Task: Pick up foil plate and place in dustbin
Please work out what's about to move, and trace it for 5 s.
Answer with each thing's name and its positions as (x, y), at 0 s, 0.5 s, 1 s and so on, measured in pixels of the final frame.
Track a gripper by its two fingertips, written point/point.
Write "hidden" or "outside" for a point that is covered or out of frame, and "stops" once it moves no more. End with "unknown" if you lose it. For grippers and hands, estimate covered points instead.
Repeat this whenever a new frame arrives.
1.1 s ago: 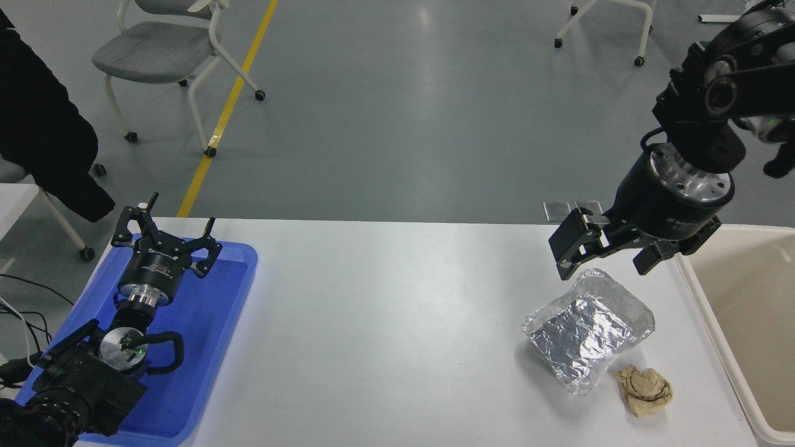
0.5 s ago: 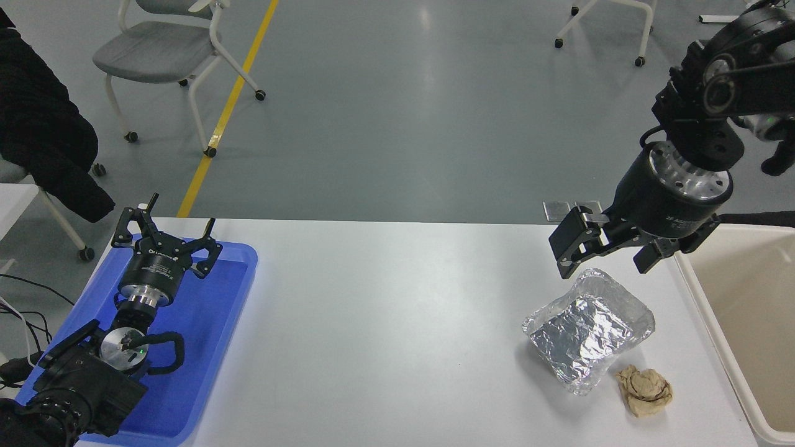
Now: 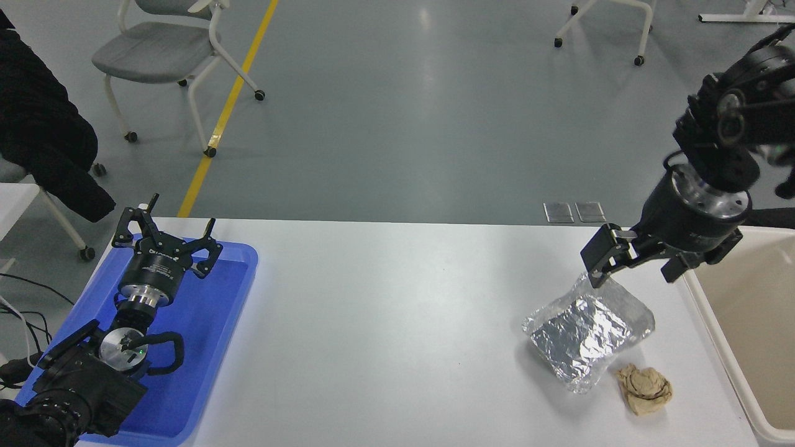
crumpled foil plate: (589, 329) (589, 329) (589, 329) (589, 330) (589, 331) (592, 320) (604, 272) (641, 212) (713, 188) (776, 214) (782, 270)
robot's right gripper: (599, 279)/(666, 275) (624, 290)/(683, 295) (623, 336)/(677, 348) (604, 340)/(632, 349) (620, 345)/(620, 345) (622, 329)/(622, 329) (635, 264)/(635, 264) (677, 192)/(677, 192) (761, 179)/(761, 179) outside outside

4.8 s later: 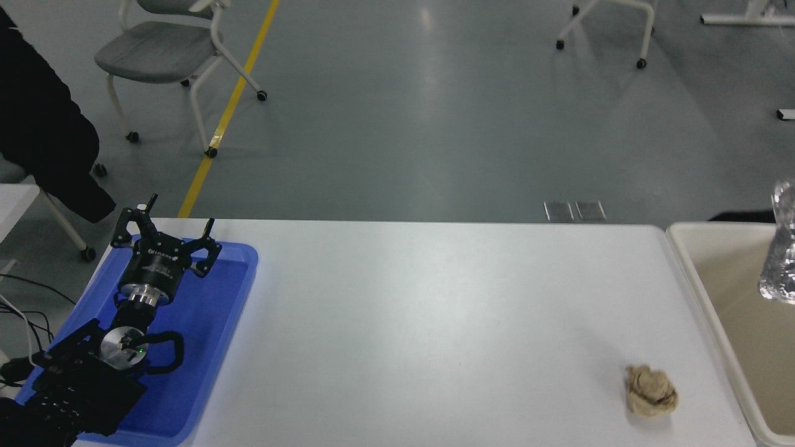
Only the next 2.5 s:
crumpled foil plate: (786, 247) (777, 301) (750, 364) hidden hidden hidden
robot's right gripper: outside outside outside (723, 248)/(782, 268) (647, 255)/(708, 258) (585, 264)/(649, 257)

